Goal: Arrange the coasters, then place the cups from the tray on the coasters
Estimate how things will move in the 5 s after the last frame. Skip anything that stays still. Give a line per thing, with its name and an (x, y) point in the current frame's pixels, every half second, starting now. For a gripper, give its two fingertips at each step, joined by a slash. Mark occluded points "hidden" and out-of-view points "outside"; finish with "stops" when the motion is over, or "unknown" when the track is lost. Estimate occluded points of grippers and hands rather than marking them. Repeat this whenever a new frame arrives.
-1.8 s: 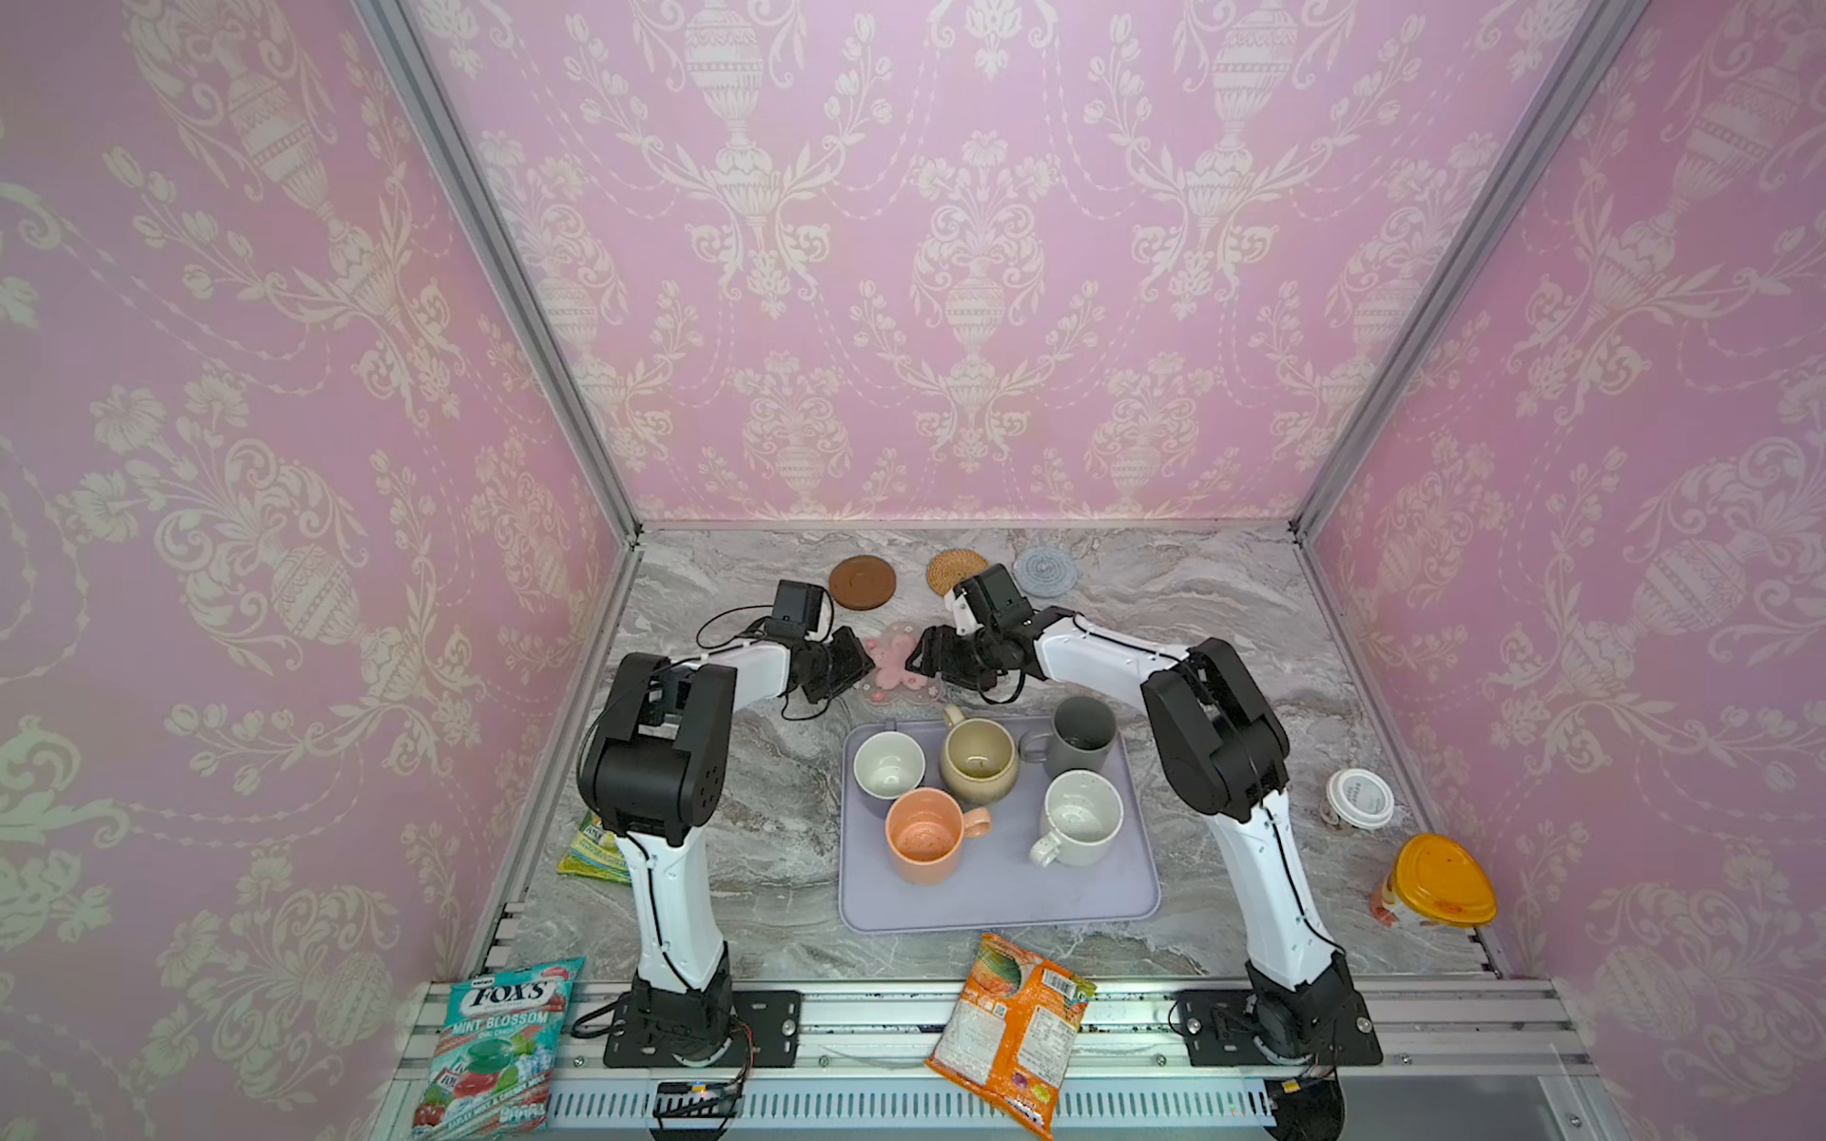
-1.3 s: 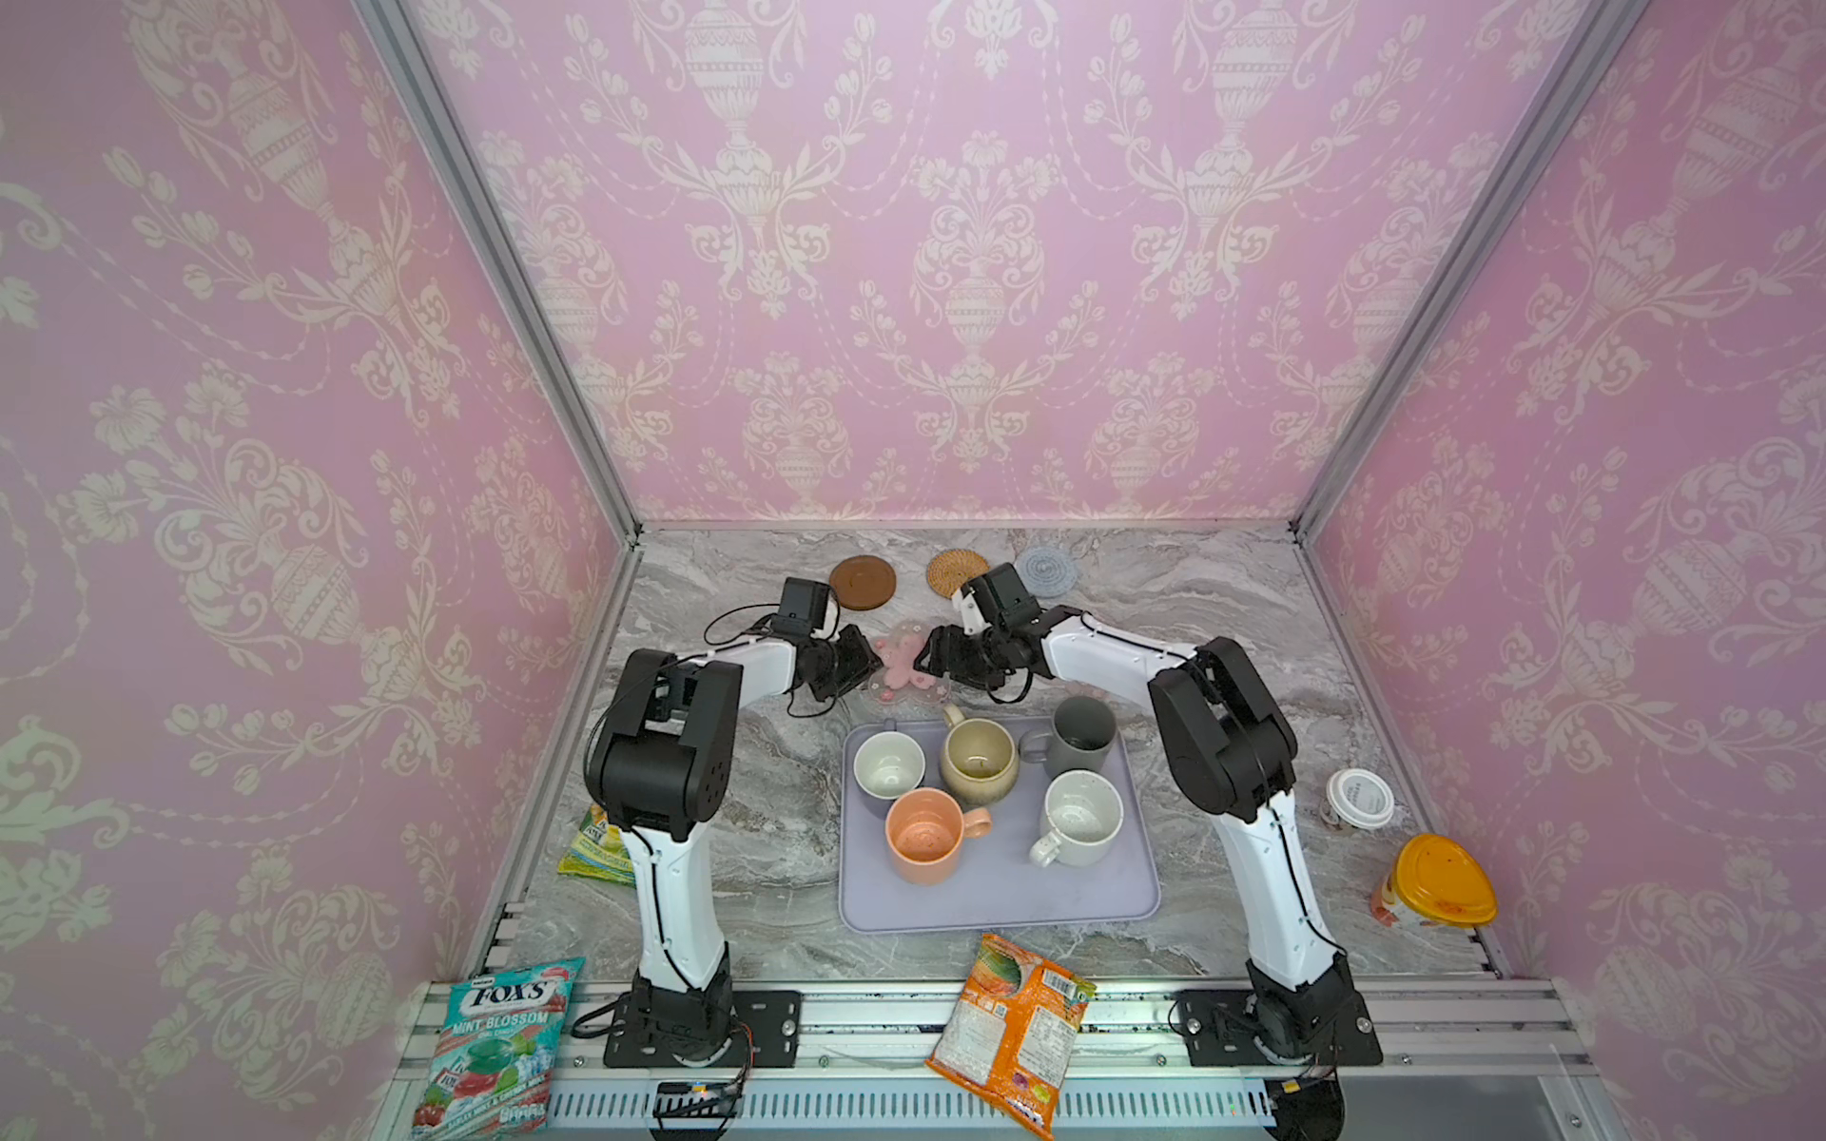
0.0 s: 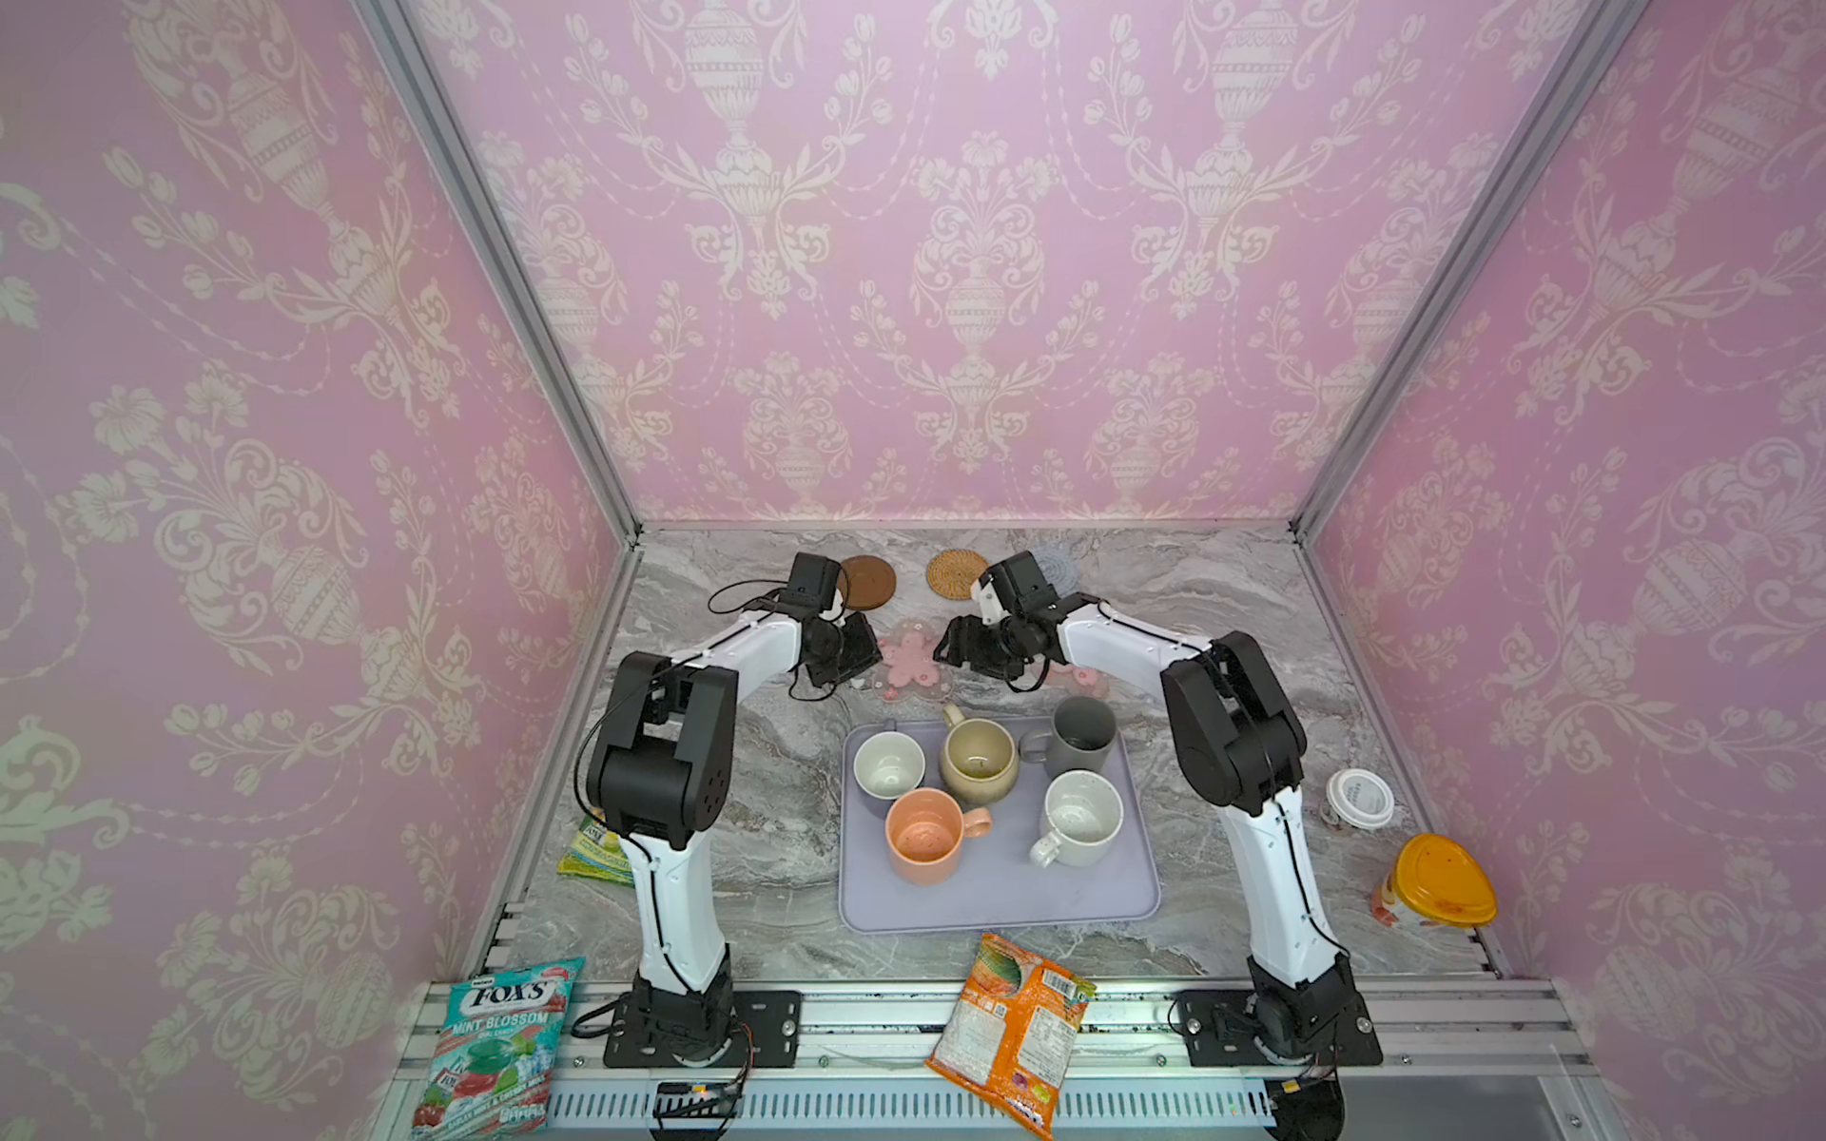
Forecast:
pink flower coaster: (1076, 653) (1076, 653) (1076, 653) (1076, 653) (1076, 653) (1070, 653) (1065, 653) (1053, 653) (1038, 653) (1027, 653) (1021, 653)
robot's left gripper: (866, 666)/(881, 657) (885, 630)/(901, 622) (951, 619)/(969, 614) (1003, 622)/(1021, 619) (1022, 632)/(1039, 630) (1021, 644)/(1038, 641) (1027, 648)/(1043, 644) (1017, 667)/(1033, 663) (1004, 670)/(1021, 666) (996, 670)/(1013, 665) (986, 675)/(1003, 670)
robot's right gripper: (935, 654)/(970, 664) (966, 618)/(1001, 627) (1063, 639)/(1100, 653) (1106, 670)/(1144, 688) (1103, 672)/(1138, 692) (1095, 661)/(1126, 683) (1083, 655)/(1113, 677) (1065, 654)/(1096, 674) (1050, 648)/(1082, 668) (1041, 640)/(1073, 659) (1031, 643)/(1063, 662)

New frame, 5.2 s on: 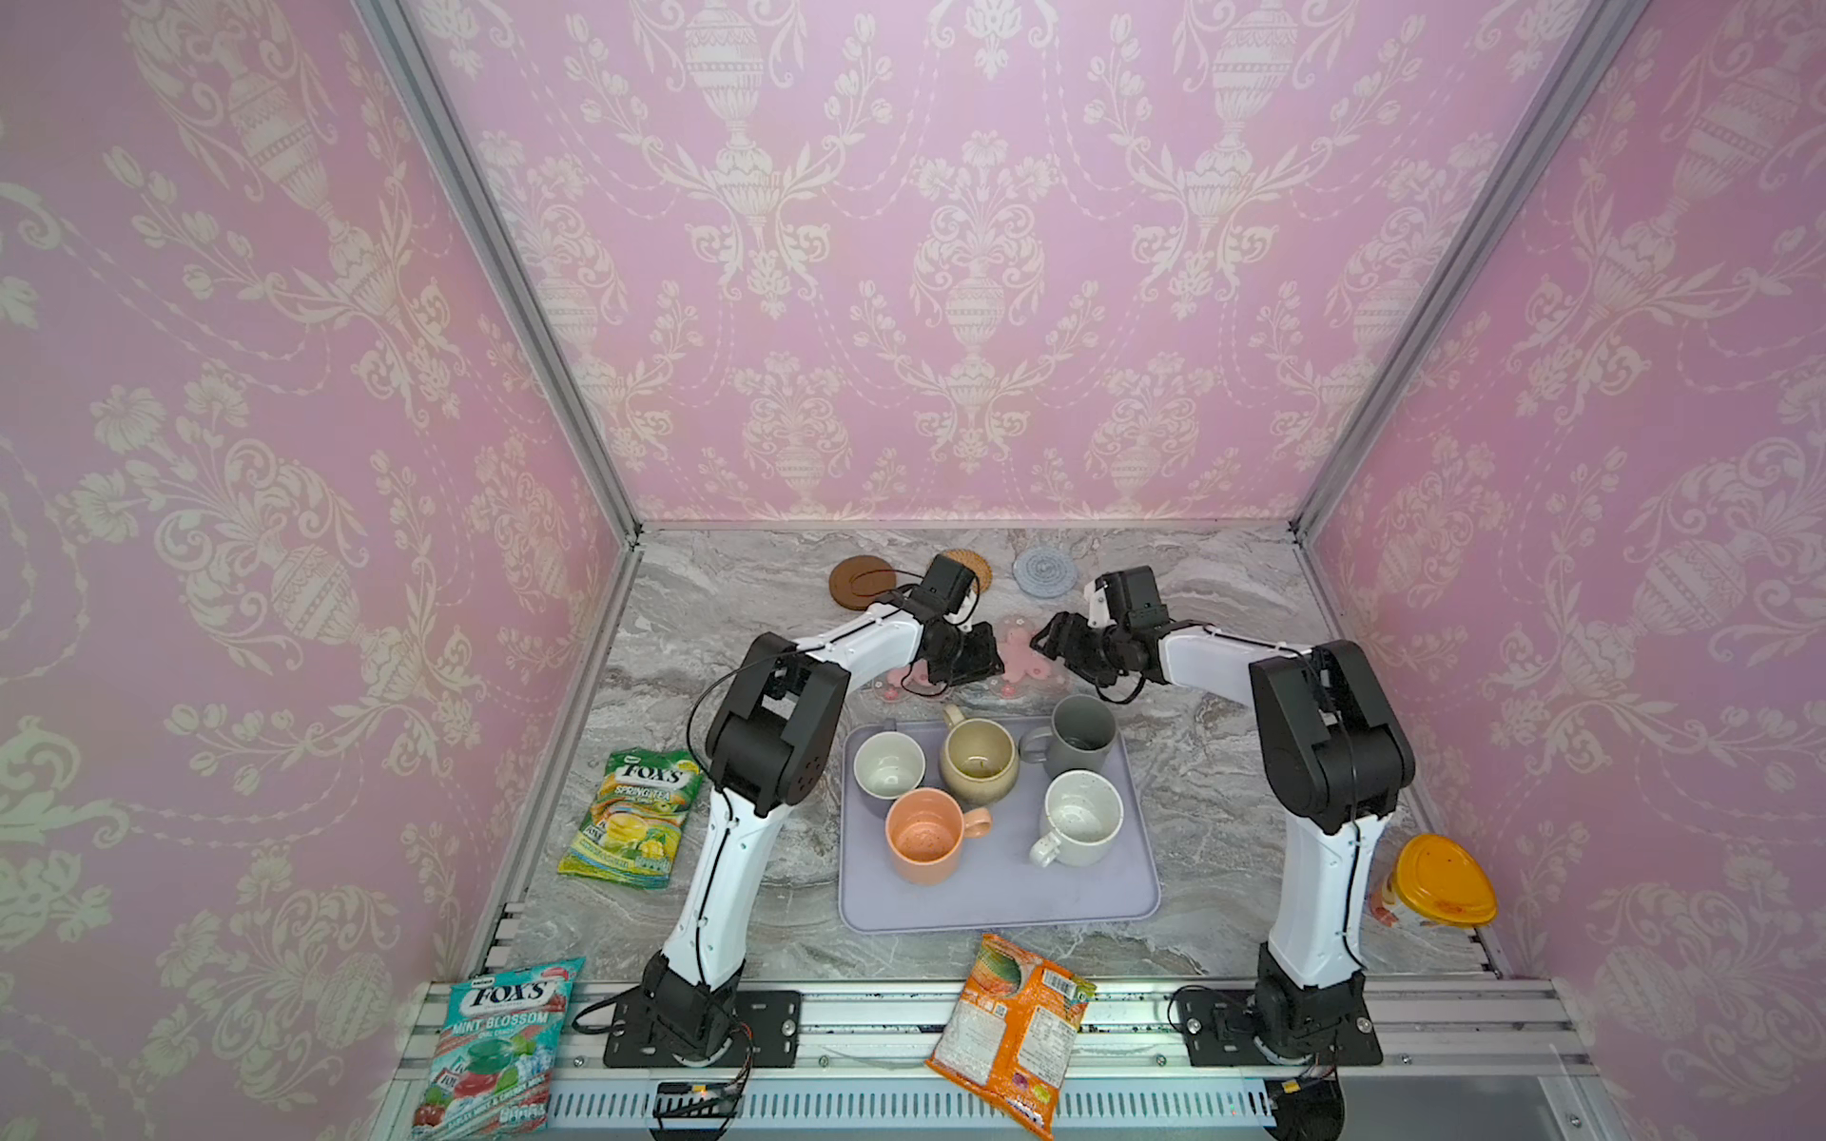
robot's left gripper: (985, 674)/(1001, 669) (959, 668)/(976, 662) (935, 668)/(953, 662) (929, 668)/(946, 662) (868, 645)/(885, 637) (831, 655)/(848, 645) (830, 658)/(847, 648) (842, 655)/(858, 645) (847, 662)/(863, 651) (861, 671)/(876, 660) (862, 676)/(878, 664)
robot's right gripper: (1031, 643)/(1063, 662) (1028, 645)/(1060, 664) (1039, 650)/(1072, 669) (1042, 654)/(1075, 674) (1044, 659)/(1078, 678) (1052, 661)/(1087, 680) (1059, 665)/(1096, 682) (1065, 668)/(1103, 685) stops

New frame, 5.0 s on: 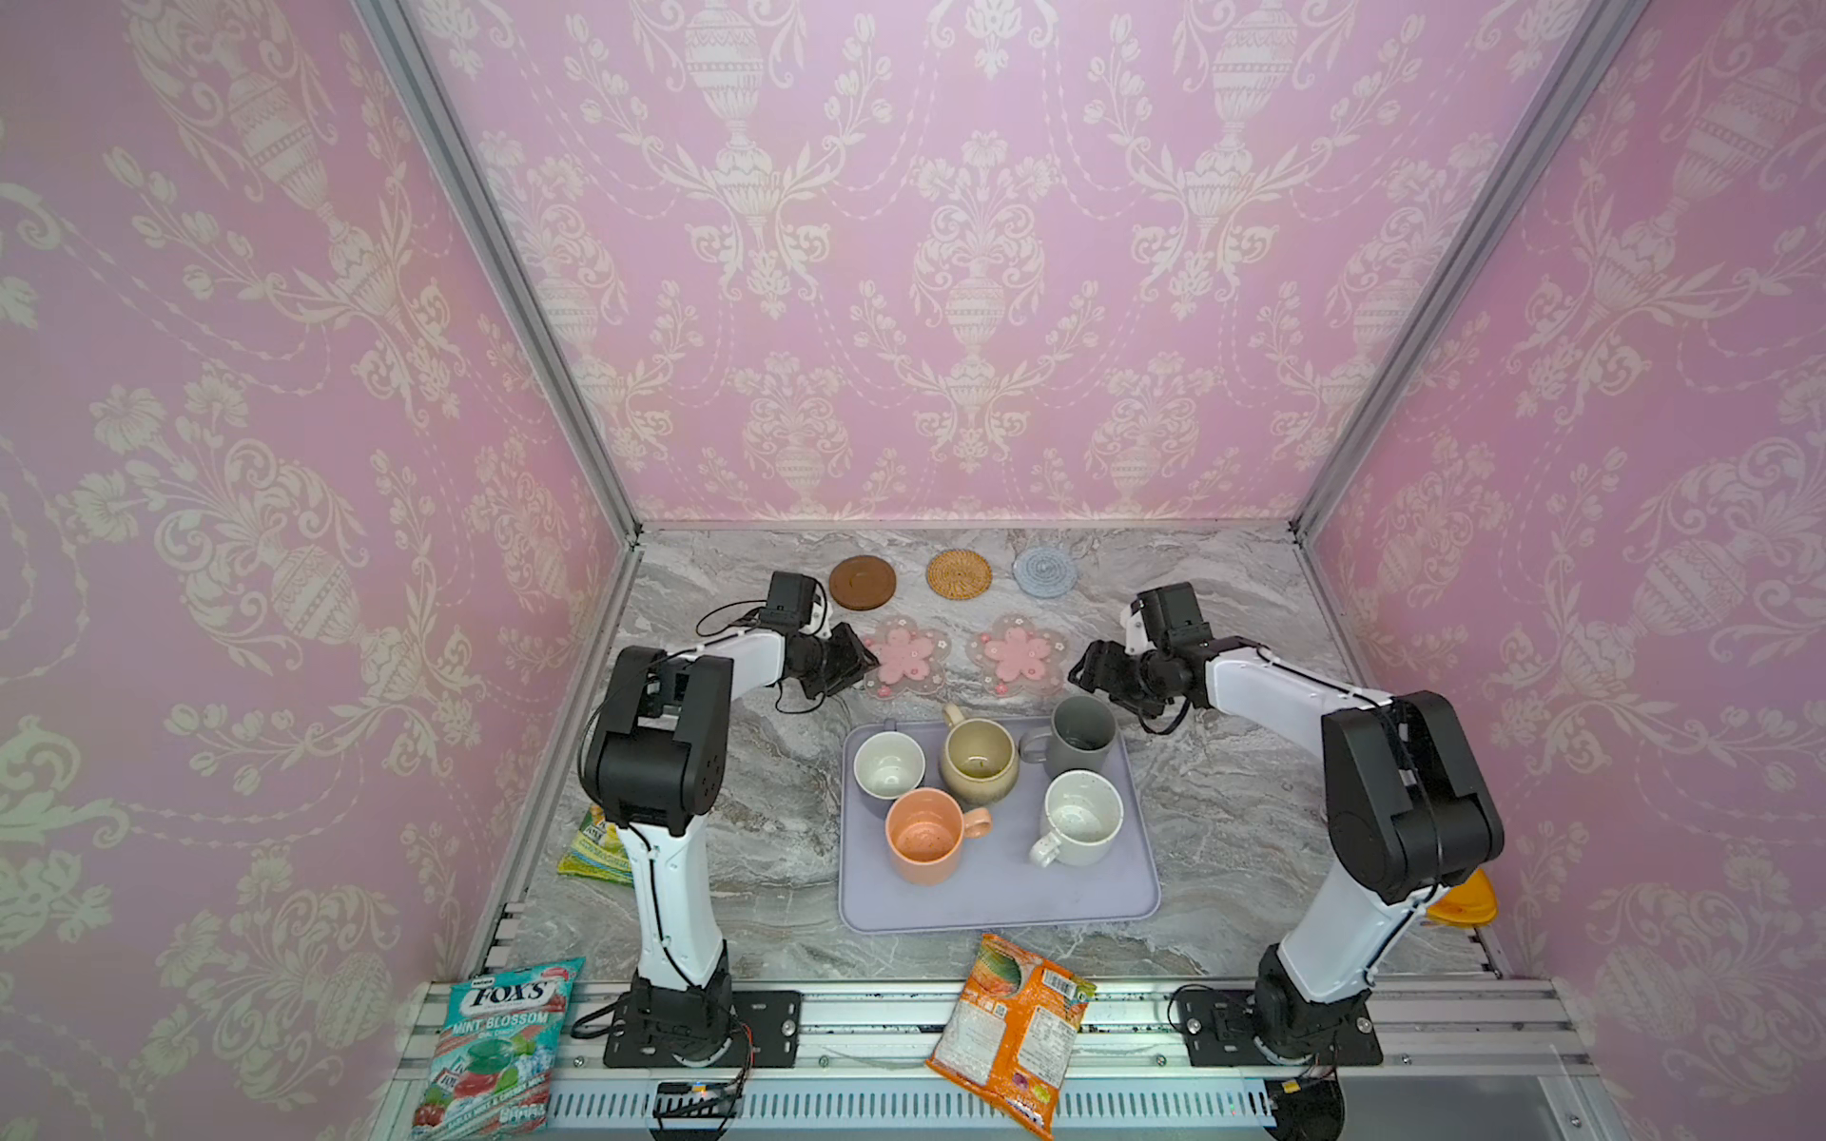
robot's left gripper: (862, 676)/(878, 664) (850, 668)/(868, 658) (855, 663)/(872, 652) (855, 661)/(872, 651) (822, 648)/(843, 639) (790, 663)/(814, 656) (764, 707)/(791, 699) (766, 718)/(792, 711) (793, 720)/(819, 716) (786, 737)/(813, 733) (790, 745)/(817, 741)
robot's right gripper: (1071, 676)/(1109, 694) (1078, 670)/(1117, 688) (1081, 675)/(1119, 693) (1085, 674)/(1124, 693) (1103, 660)/(1145, 675) (1145, 654)/(1195, 667) (1169, 684)/(1224, 694) (1182, 705)/(1240, 714) (1191, 740)/(1242, 752) (1181, 816)/(1226, 829) (1129, 862)/(1171, 866)

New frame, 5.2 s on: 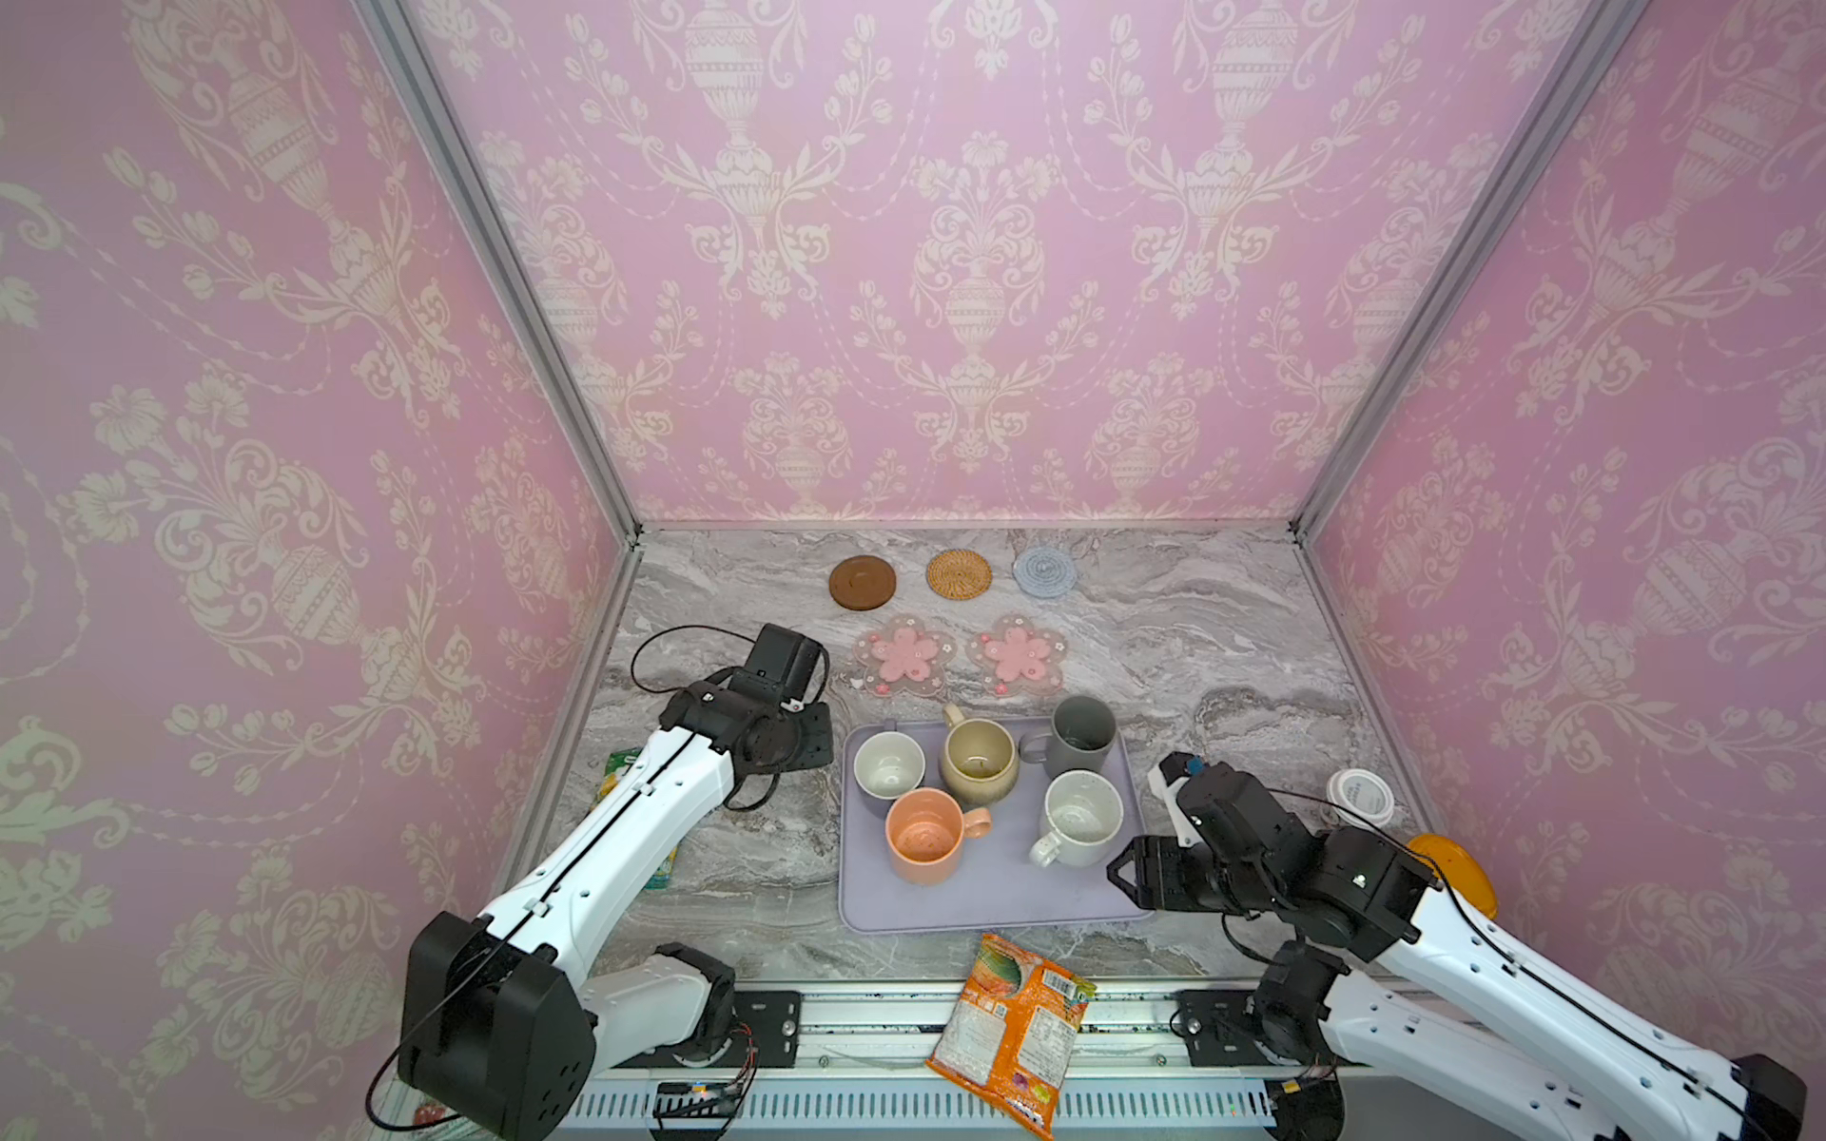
robot's right gripper: (1109, 873)/(1151, 874) (1046, 879)/(1090, 879) (1021, 852)/(1071, 856) (1047, 844)/(1098, 853) (1077, 847)/(1126, 857) (1033, 857)/(1081, 860) (1047, 851)/(1096, 860) (1084, 849)/(1130, 859) (1071, 862)/(1117, 866) (1067, 872)/(1113, 873) (1103, 868)/(1143, 870)

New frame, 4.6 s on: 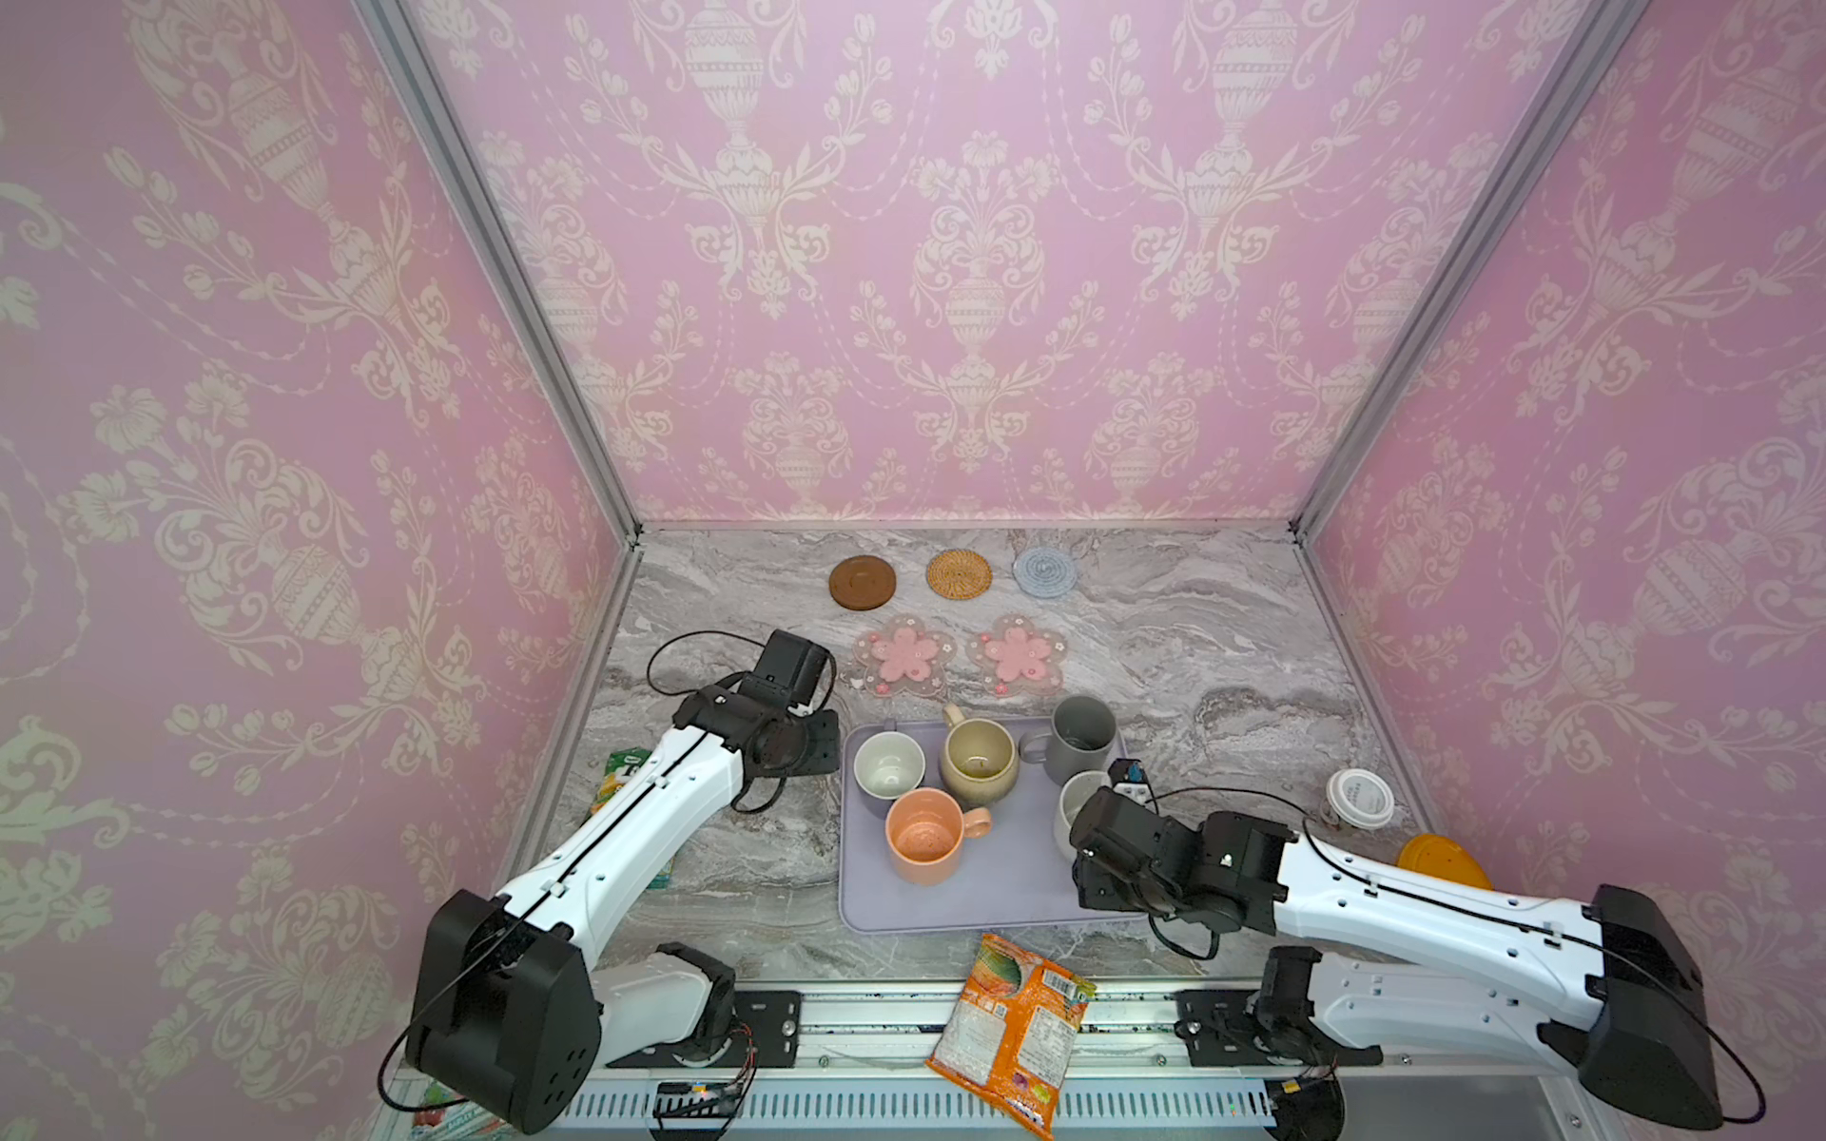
large white mug: (1093, 819) (1095, 821) (1098, 822) (1099, 822) (1109, 822) (1137, 805) (1162, 759) (1147, 681) (1101, 596) (1071, 564) (1055, 551)
robot's left gripper: (802, 752)/(830, 750) (804, 752)/(832, 750) (804, 752)/(833, 750) (804, 752)/(833, 750) (806, 744)/(835, 742) (812, 729)/(840, 727) (825, 700)/(853, 698) (823, 665)/(850, 663) (817, 651)/(842, 648) (819, 633)/(843, 631) (821, 635)/(844, 631)
robot's right gripper: (1075, 871)/(1121, 872) (1102, 870)/(1140, 871) (1095, 875)/(1115, 874) (1096, 873)/(1109, 872) (1110, 879)/(1123, 878) (1145, 868)/(1159, 868) (1169, 816)/(1183, 817) (1147, 737)/(1160, 738) (1098, 643)/(1109, 644) (1068, 593)/(1078, 593) (1057, 579)/(1067, 579)

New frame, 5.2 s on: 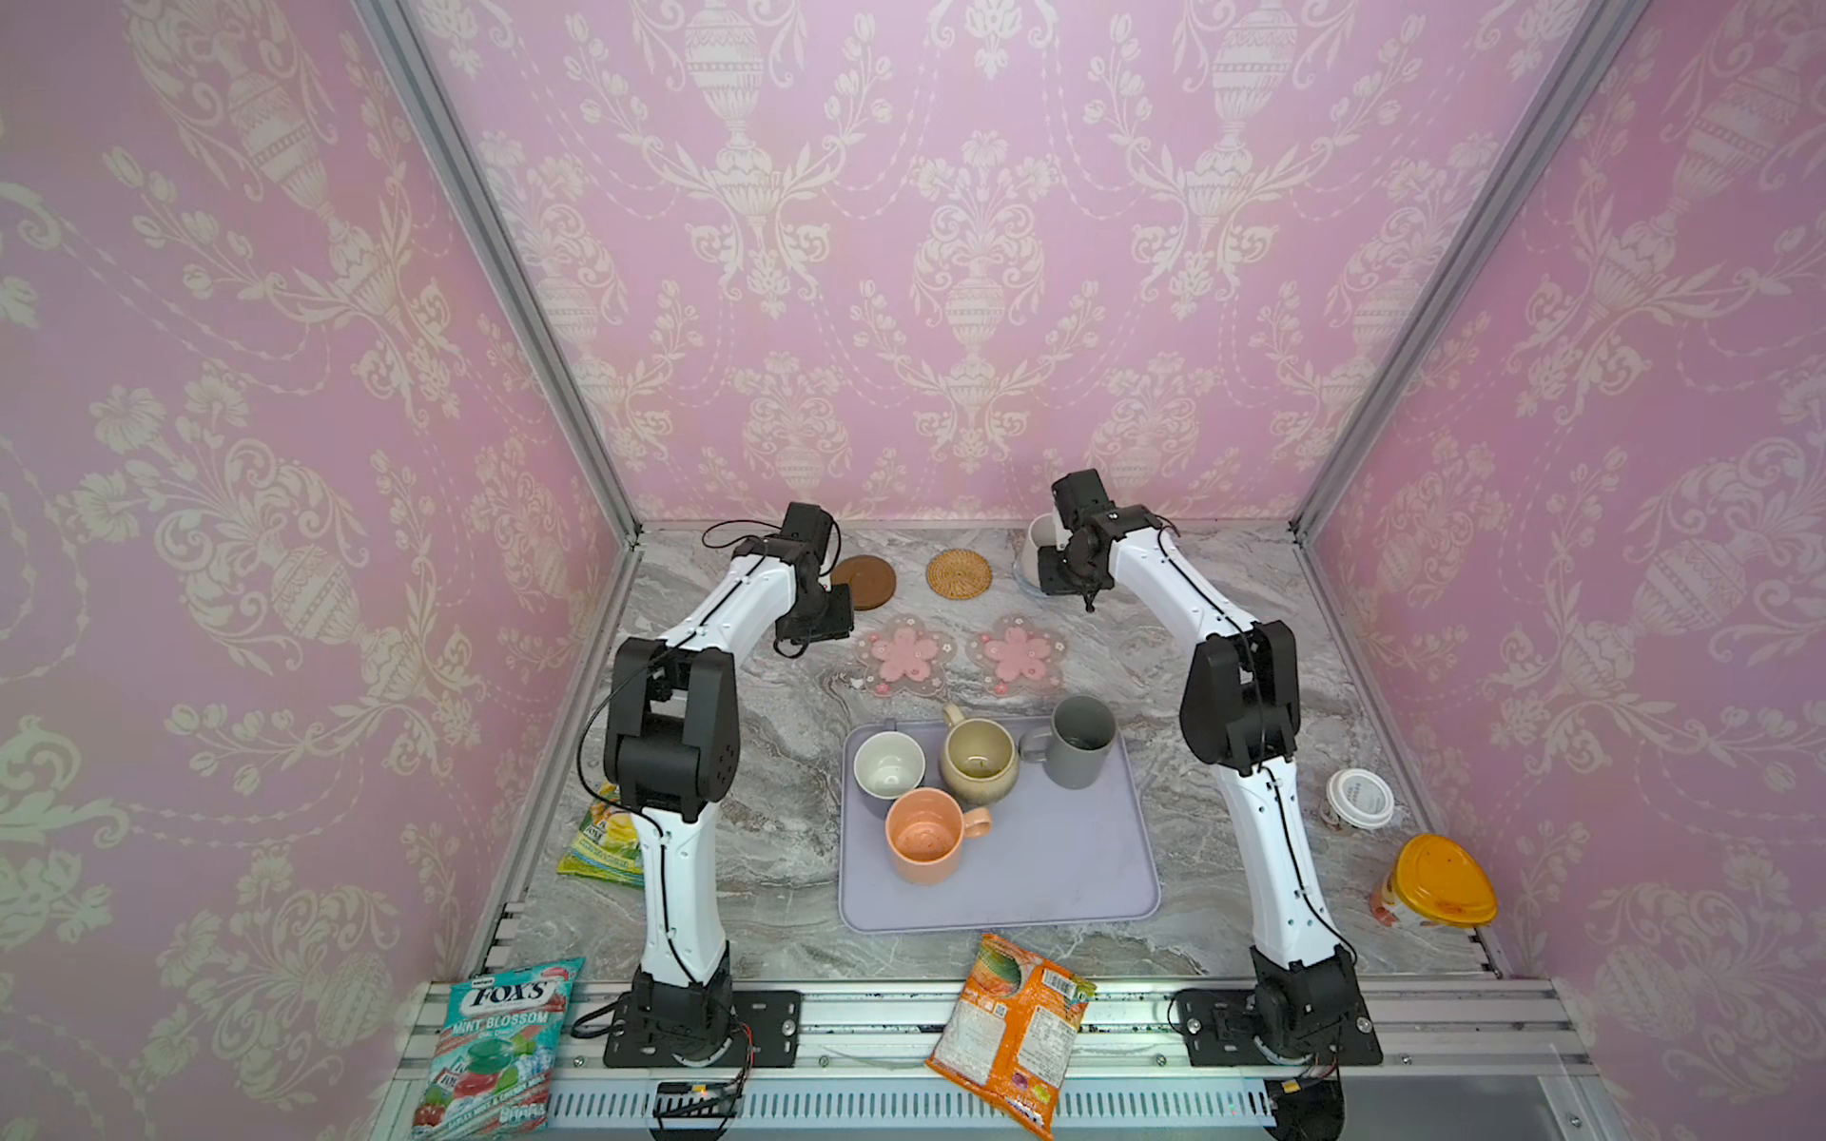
robot's left gripper: (821, 635)/(844, 632) (825, 635)/(847, 632) (828, 639)/(850, 635) (829, 642)/(851, 638) (831, 644)/(853, 640) (831, 644)/(853, 640) (823, 638)/(846, 634) (800, 669)/(827, 666) (794, 720)/(822, 719) (860, 689)/(886, 690) (881, 716)/(907, 720)
robot's right gripper: (1055, 580)/(1065, 580) (1054, 573)/(1064, 573) (1053, 576)/(1062, 575) (1053, 577)/(1063, 576) (1051, 575)/(1065, 575) (1047, 567)/(1068, 567) (1068, 553)/(1093, 553) (1124, 621)/(1153, 623) (1133, 656)/(1164, 657) (1102, 691)/(1132, 690) (1103, 682)/(1134, 681)

